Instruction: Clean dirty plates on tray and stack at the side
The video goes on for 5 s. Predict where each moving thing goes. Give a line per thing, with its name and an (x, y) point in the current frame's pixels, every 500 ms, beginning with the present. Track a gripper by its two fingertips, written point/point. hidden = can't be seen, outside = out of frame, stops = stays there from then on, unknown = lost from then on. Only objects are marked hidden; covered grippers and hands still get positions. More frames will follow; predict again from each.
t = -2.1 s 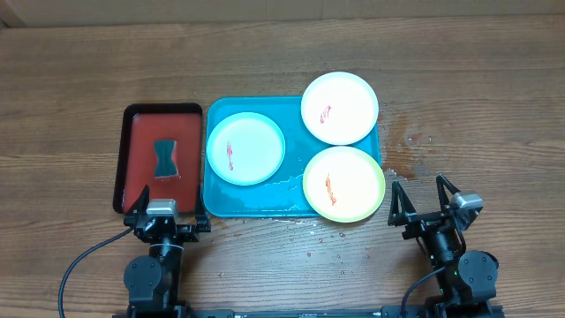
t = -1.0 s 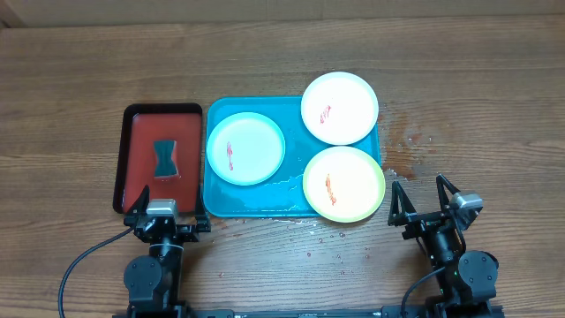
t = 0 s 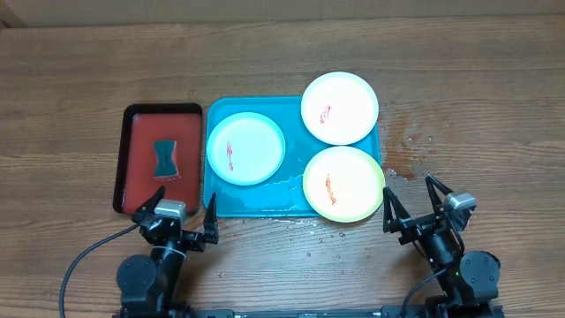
left gripper: (162, 187)/(214, 193) (169, 177)/(215, 184) (191, 128)/(212, 134) (193, 87)/(210, 103) (187, 77)/(197, 99) (183, 74)/(188, 106) (182, 79)/(187, 109) (180, 93)/(183, 119) (158, 132)/(169, 135) (154, 153)/(171, 151) (160, 160)/(174, 159)
right gripper: (386, 188)/(429, 176) (401, 185)/(450, 167) (401, 141)/(446, 139) (363, 94)/(378, 126) (315, 107)/(324, 121) (283, 131)/(284, 143) (268, 146)/(274, 153) stops

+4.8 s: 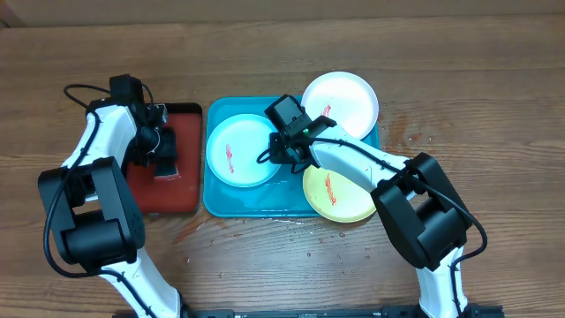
dark green and pink sponge: (165, 159) (168, 159) (174, 141) (197, 129) (226, 137) (232, 157) (256, 165) (255, 160) (253, 155) (256, 135) (241, 141)
left gripper: (157, 160)/(175, 159) (163, 159)/(173, 158) (169, 141)/(180, 140) (192, 129)/(202, 129) (221, 137)/(231, 137) (227, 157)/(238, 157) (250, 163)/(260, 166) (248, 157)/(259, 161) (247, 152)/(257, 156) (250, 133)/(261, 136) (235, 140)/(246, 142)

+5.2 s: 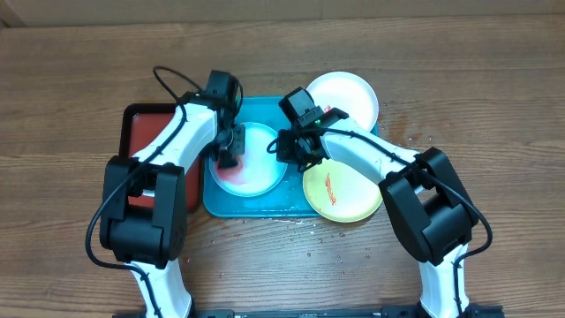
light blue plate: (248, 159) (248, 155) (254, 155) (270, 146) (278, 117) (285, 95) (284, 95) (296, 110) (303, 111) (300, 105) (305, 98)
dark green and pink sponge: (229, 154) (246, 150) (226, 116) (216, 121) stops
left gripper: (223, 153)/(234, 154) (241, 148)/(252, 151) (221, 115)/(231, 116) (211, 121)/(222, 121) stops
right gripper: (276, 147)/(281, 151) (277, 146)/(281, 150) (281, 146)/(285, 150) (290, 139)/(296, 142) (288, 117)/(295, 117) (287, 99)/(295, 96) (286, 100)/(294, 97) (303, 105)/(311, 102) (309, 105)/(317, 103) (302, 104)/(310, 101) (308, 102)/(316, 99)

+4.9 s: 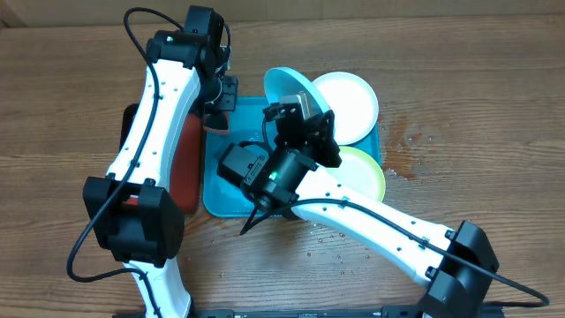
light blue plate: (299, 100) (327, 93) (425, 78) (433, 129) (434, 139) stops
yellow-green plate: (343, 184) (343, 184) (343, 184) (343, 184) (343, 184) (343, 184) (343, 184) (341, 183) (337, 182) (319, 180) (265, 166)
right gripper: (298, 104)/(306, 101) (345, 91)/(352, 93) (459, 90)/(463, 95) (461, 144)/(465, 149) (457, 155)/(462, 160) (445, 162)/(455, 171) (394, 169)/(400, 177) (380, 175)/(386, 181) (375, 179)/(380, 184) (358, 180)/(362, 185) (301, 173)/(305, 178)

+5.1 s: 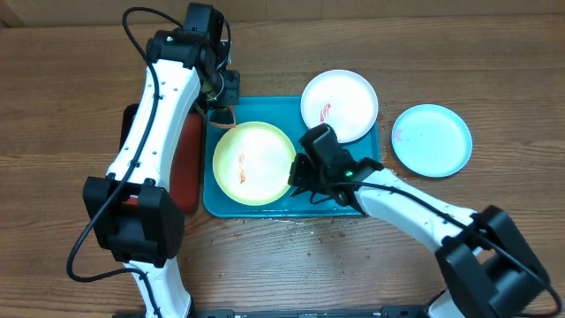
dark green and pink sponge: (222, 112) (222, 112) (222, 112) (227, 117) (234, 137) (232, 135) (235, 144) (240, 155) (253, 168) (263, 165) (245, 155)
left gripper: (217, 111)/(228, 112) (217, 111)/(228, 112) (217, 111)/(228, 112) (222, 116)/(232, 117) (228, 135)/(239, 136) (226, 134)/(237, 135) (230, 143)/(241, 144) (235, 155)/(245, 156) (248, 165)/(259, 169) (257, 162)/(267, 166) (240, 154)/(251, 155)
right gripper: (290, 171)/(293, 177) (288, 163)/(291, 168) (290, 155)/(294, 160) stops

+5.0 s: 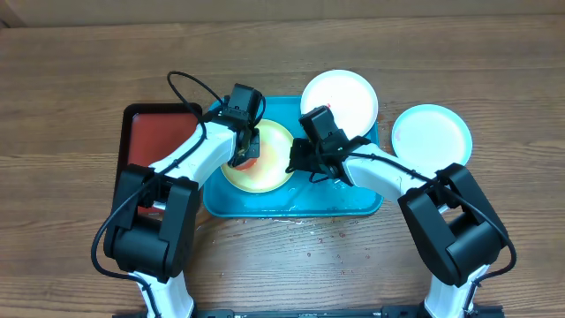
yellow-green plate: (258, 155) (258, 166) (256, 161) (256, 160) (257, 161) (257, 161) (259, 159) (271, 163) (282, 162) (291, 137) (296, 117)
dark green and pink sponge: (245, 155) (240, 176) (259, 163) (264, 162) (263, 168) (260, 164) (244, 130) (231, 129) (220, 127) stops
left gripper: (240, 154)/(251, 155) (235, 174)/(246, 176) (253, 160)/(264, 163) (257, 160)/(268, 164) (257, 165)/(268, 169) (254, 161)/(264, 166) (239, 129)/(250, 131) (225, 128)/(236, 128) (215, 126)/(225, 126) stops
right gripper: (290, 155)/(294, 160) (289, 157)/(293, 162) (289, 156)/(293, 161) (290, 155)/(293, 161) (290, 155)/(293, 161) (290, 155)/(293, 161) (291, 156)/(295, 161) (299, 158)/(304, 163) (306, 157)/(312, 160) (307, 141)/(314, 141) (298, 130)/(306, 126)

